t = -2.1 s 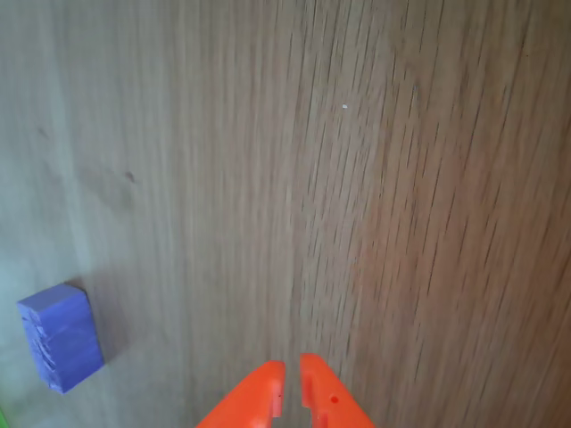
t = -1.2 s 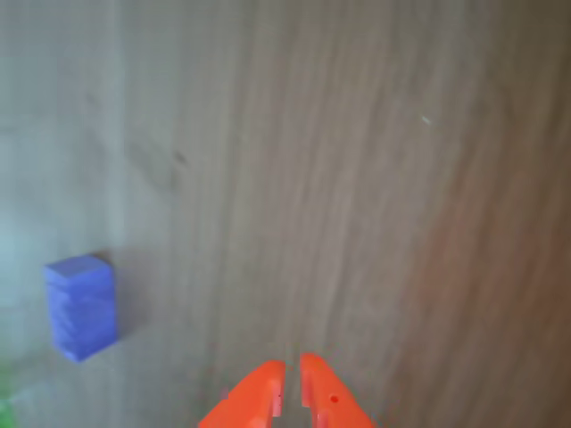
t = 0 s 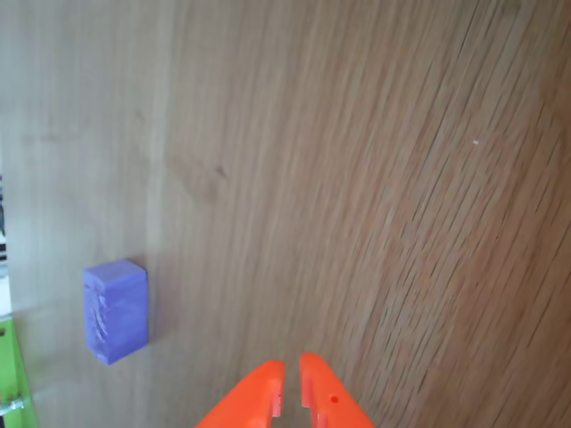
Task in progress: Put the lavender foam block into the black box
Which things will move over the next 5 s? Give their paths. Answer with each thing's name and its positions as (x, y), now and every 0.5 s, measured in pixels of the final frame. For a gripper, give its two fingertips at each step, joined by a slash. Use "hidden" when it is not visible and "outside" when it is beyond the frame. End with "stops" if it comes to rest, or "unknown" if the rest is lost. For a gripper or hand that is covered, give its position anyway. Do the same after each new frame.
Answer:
lavender foam block: (116, 310) (141, 301) (166, 292) (198, 257) (223, 227) (216, 245) (210, 263) (248, 253) (286, 242) (309, 232) (314, 225)
orange gripper: (280, 361)/(305, 354) (281, 363)/(306, 356) (282, 365)/(306, 358) (281, 366)/(305, 358) (279, 366)/(303, 358) (279, 366)/(303, 358) (279, 366)/(303, 358) (279, 367)/(303, 360) (279, 369)/(303, 361) (260, 366)/(302, 362) (228, 362)/(303, 361)

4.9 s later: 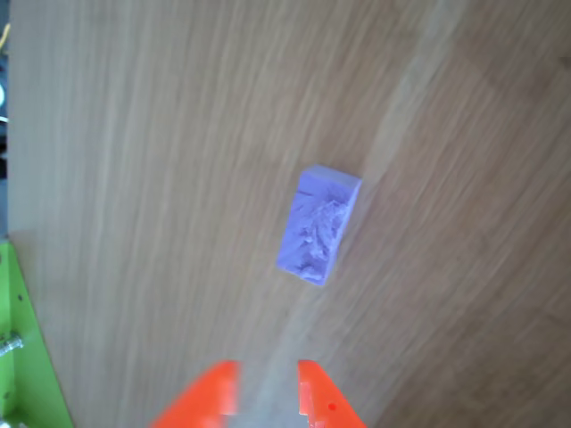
lavender foam block: (319, 225) (294, 228) (269, 231) (244, 234) (238, 259) (242, 284) (259, 306) (277, 328) (285, 335) (287, 332) (289, 322)
orange gripper: (235, 362)/(302, 361) (200, 361)/(303, 360) (165, 361)/(303, 358) (130, 360)/(303, 357) (119, 364)/(303, 359) (127, 366)/(303, 361) (163, 363)/(304, 362) (200, 361)/(304, 362) (215, 358)/(305, 360) (215, 355)/(306, 357) (196, 358)/(307, 354)

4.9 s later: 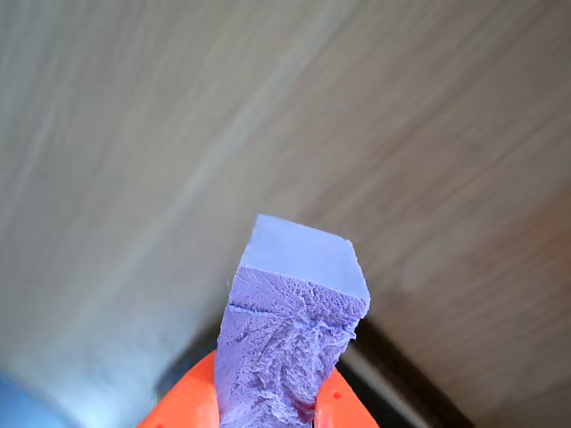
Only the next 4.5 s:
lavender foam block: (289, 330) (290, 292) (291, 254) hidden hidden hidden hidden hidden hidden hidden
orange gripper: (216, 352)/(307, 354) (118, 381)/(306, 355) (20, 409)/(304, 356) (0, 415)/(304, 357) (0, 415)/(304, 358) (93, 397)/(304, 356) (186, 378)/(304, 355) (278, 360)/(303, 353) stops

